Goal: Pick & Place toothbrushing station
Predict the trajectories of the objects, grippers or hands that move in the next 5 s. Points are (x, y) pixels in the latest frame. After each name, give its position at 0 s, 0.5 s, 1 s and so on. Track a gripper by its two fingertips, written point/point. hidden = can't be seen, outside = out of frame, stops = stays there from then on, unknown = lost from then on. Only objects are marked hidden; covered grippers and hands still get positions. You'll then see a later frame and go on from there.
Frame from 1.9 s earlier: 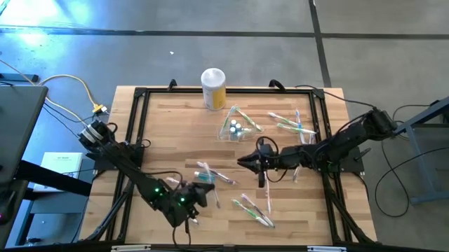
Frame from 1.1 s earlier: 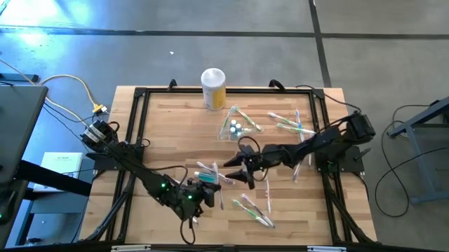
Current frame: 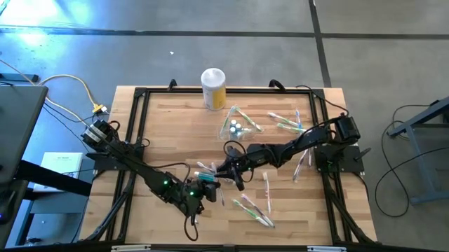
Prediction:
wrapped purple toothbrush: (218, 184) (218, 180) (223, 174) (244, 163) (254, 149) (251, 136) (248, 122) (246, 123) stops
robot's left gripper: (220, 185)/(220, 185) (220, 185)/(219, 184) (219, 183)/(216, 182) (193, 165)/(191, 170) (194, 154)/(192, 160) (199, 157)/(197, 163) stops
robot's right gripper: (215, 174)/(214, 172) (215, 174)/(215, 174) (218, 172)/(218, 172) (237, 163)/(237, 163) (260, 138)/(260, 138) (250, 120)/(250, 119) (244, 117)/(244, 117) (243, 119)/(245, 117) (246, 117)/(252, 111) (264, 124)/(269, 119) (263, 128)/(268, 123)

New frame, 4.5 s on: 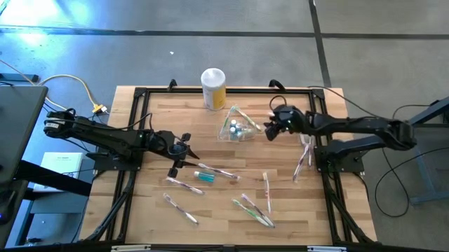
wrapped green toothbrush: (248, 119) (248, 119) (248, 119) (248, 118) (252, 124) (257, 131) (244, 147) (226, 149) stops
robot's left gripper: (200, 159)/(198, 165) (199, 160)/(197, 165) (200, 160)/(198, 166) (201, 162)/(199, 167) (202, 163)/(200, 169) (207, 157)/(206, 163) (212, 148)/(210, 159) (213, 141)/(212, 153) (216, 138)/(216, 149) (217, 141)/(216, 153) (217, 147)/(217, 148)
robot's right gripper: (264, 124)/(269, 119) (263, 128)/(268, 123) (258, 130)/(262, 125) (261, 127)/(262, 126) (270, 118)/(270, 118) (272, 116)/(272, 116) (251, 151)/(251, 150) (235, 153)/(236, 153) stops

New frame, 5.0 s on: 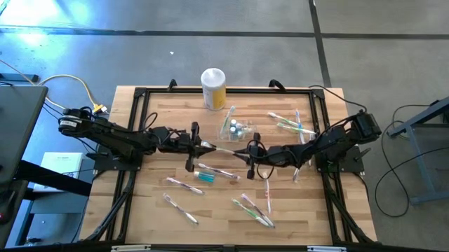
wrapped green toothbrush: (223, 149) (223, 149) (222, 132) (220, 114) (222, 119) stops
robot's left gripper: (217, 147)/(217, 148) (217, 146)/(217, 146) (223, 123)/(223, 123) (224, 115)/(224, 115) (226, 119)/(226, 120) (225, 119)/(226, 120) (226, 118)/(226, 119) (225, 116)/(226, 118) (227, 110)/(229, 118) (216, 106)/(219, 114) (191, 113)/(195, 121)
robot's right gripper: (233, 154)/(233, 153) (237, 154)/(241, 144) (243, 153)/(248, 142) (243, 153)/(248, 142) (243, 153)/(249, 142) (243, 154)/(249, 142) (243, 154)/(249, 142) (243, 154)/(249, 142) (243, 154)/(249, 143) (254, 144)/(261, 134) (265, 172)/(269, 164)

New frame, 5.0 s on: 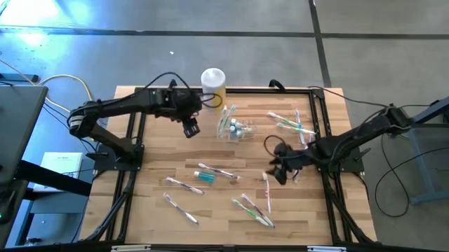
wrapped pale pink toothbrush: (267, 193) (267, 193) (270, 192) (275, 189) (281, 186) (272, 163) (264, 140) (252, 125) (245, 120) stops
robot's left gripper: (191, 113)/(195, 121) (187, 135)/(191, 144) (188, 145)/(192, 153) (188, 147)/(192, 155) (188, 147)/(192, 155) (198, 147)/(200, 156) (202, 146)/(203, 155) (205, 155)/(204, 165) (205, 157)/(203, 166) (203, 158)/(201, 167) (202, 159)/(200, 167)
robot's right gripper: (265, 172)/(269, 164) (266, 181)/(272, 175) (265, 175)/(273, 170) (269, 172)/(273, 169) (272, 167)/(272, 167) (266, 148)/(266, 148) (257, 132)/(257, 132) (247, 109)/(247, 109) (241, 108)/(241, 107) (241, 113)/(242, 112) (244, 116)/(251, 107)

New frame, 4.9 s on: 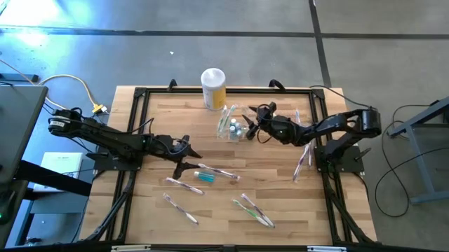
wrapped purple toothbrush: (219, 172) (219, 172) (219, 172) (219, 172) (219, 172) (221, 166) (218, 158) (211, 145) (219, 135) (224, 130) (229, 128)
robot's left gripper: (202, 159)/(200, 167) (203, 155)/(202, 164) (205, 159)/(204, 167) (204, 161)/(203, 169) (205, 161)/(204, 168) (206, 164)/(206, 165) (202, 157)/(202, 157) (196, 143)/(196, 144) (201, 131)/(200, 131) (202, 125)/(202, 126) (205, 119)/(204, 119)
robot's right gripper: (243, 115)/(248, 108) (244, 132)/(252, 120) (244, 140)/(250, 127) stops

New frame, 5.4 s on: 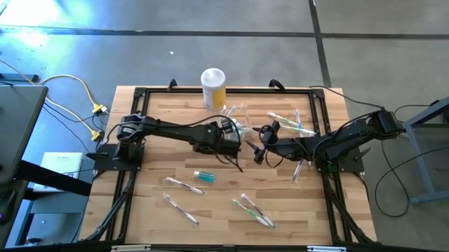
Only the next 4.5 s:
robot's left gripper: (211, 123)/(210, 123) (221, 125)/(218, 126) (226, 120)/(220, 121) (235, 113)/(229, 115) (231, 98)/(229, 103) (199, 153)/(197, 160) (195, 169)/(193, 176) (201, 172)/(199, 178) stops

